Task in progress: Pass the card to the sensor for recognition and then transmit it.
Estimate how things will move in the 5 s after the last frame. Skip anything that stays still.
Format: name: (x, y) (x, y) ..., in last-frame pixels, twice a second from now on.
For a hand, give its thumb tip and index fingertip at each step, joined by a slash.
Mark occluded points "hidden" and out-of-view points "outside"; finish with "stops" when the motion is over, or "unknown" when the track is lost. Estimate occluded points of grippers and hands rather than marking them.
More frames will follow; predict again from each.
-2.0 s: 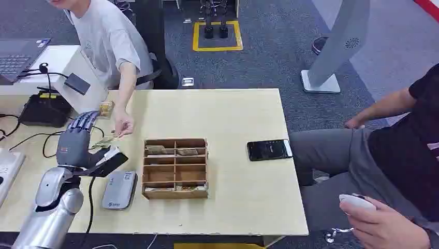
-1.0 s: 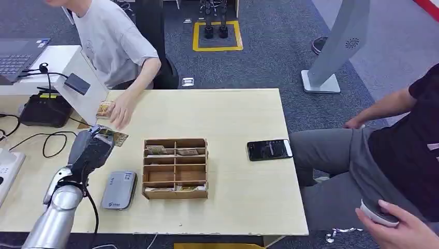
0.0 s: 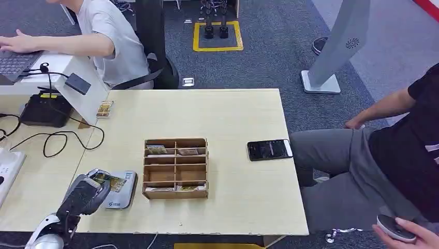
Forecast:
yellow picture card: (111, 182) (111, 180) (113, 170) (116, 176) (116, 181) (118, 183) (121, 184) (114, 158) (102, 106) (111, 89) (114, 95)
grey card reader: (119, 190) (119, 190) (119, 190) (119, 190) (119, 190) (121, 190) (124, 189) (131, 188) stops
white handheld controller: (396, 228) (379, 225) (369, 221) (362, 223) (355, 233) (362, 229) (372, 221) (368, 191) (335, 160) (335, 155) (369, 156)
robot hand: (107, 183)/(100, 173) (107, 182)/(100, 172) (109, 172)/(102, 163) (113, 178)/(106, 168) (114, 181)/(109, 173) (117, 182)/(111, 175) (119, 182)/(113, 175) (112, 160)/(106, 153) (101, 110)/(97, 101) (115, 92)/(112, 82) (129, 108)/(122, 81)
white-shirted person's right-side hand: (1, 48)/(0, 40) (5, 50)/(0, 43) (5, 50)/(0, 44) (4, 48)/(0, 43) (5, 46)/(1, 39) (6, 47)/(2, 40) (8, 48)/(4, 41) (21, 41)/(15, 35) (80, 52)/(74, 46) (117, 86)/(117, 91) (120, 90)/(122, 95)
black-shirted person's left hand with watch: (396, 219)/(373, 226) (379, 216)/(358, 225) (369, 213)/(349, 220) (360, 215)/(344, 224) (353, 224)/(339, 234) (361, 220)/(343, 228) (374, 213)/(349, 219) (371, 181)/(345, 189) (342, 154)/(316, 159) (343, 153)/(318, 153) (378, 153)/(349, 153)

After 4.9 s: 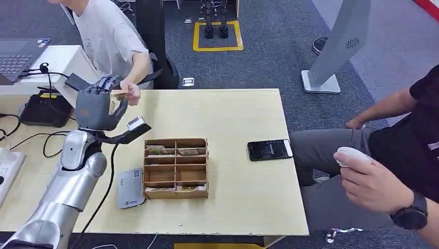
yellow picture card: (118, 94) (100, 96) (102, 107) stops
white handheld controller: (354, 158) (428, 147) (430, 151) (418, 154) (402, 163) (392, 169) (392, 169) (391, 171) (392, 172) (391, 173) hidden
robot hand: (125, 100)/(119, 78) (143, 140)/(134, 95) (152, 164)/(155, 121) (161, 188)/(175, 150) (169, 199)/(188, 166) (165, 200)/(184, 167) (162, 201)/(180, 167) (161, 201)/(177, 166) (160, 199)/(175, 165) (161, 190)/(165, 183) (158, 189)/(161, 181)
white-shirted person's right-side hand: (124, 90)/(126, 96) (105, 87)/(108, 94) (103, 98)/(105, 107) (102, 103)/(106, 112) (104, 102)/(107, 112) (103, 102)/(105, 111) (103, 102)/(105, 111) (105, 99)/(105, 109) (106, 99)/(106, 107) stops
black-shirted person's left hand with watch: (364, 156)/(334, 155) (435, 141)/(409, 142) (437, 146)/(411, 146) (427, 150)/(400, 151) (410, 160)/(385, 160) (401, 167)/(376, 166) (400, 167)/(376, 167) (400, 169)/(374, 169) (401, 171)/(377, 172) (401, 172)/(377, 173) outside

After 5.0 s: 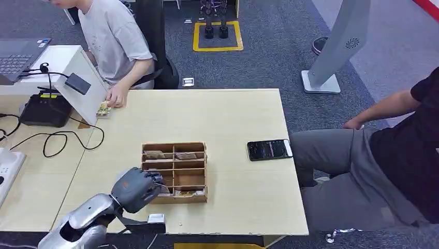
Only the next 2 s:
brown picture card: (156, 186) (124, 134) (92, 82) (99, 88) (107, 95)
robot hand: (158, 189)/(161, 181) (124, 133)/(126, 122) (90, 77)/(90, 63) (91, 87)/(84, 62) (93, 97)/(78, 62)
white-shirted person's right-side hand: (106, 99)/(108, 107) (105, 84)/(108, 95) (104, 69)/(108, 83) (109, 83)/(111, 93) (114, 96)/(115, 104)

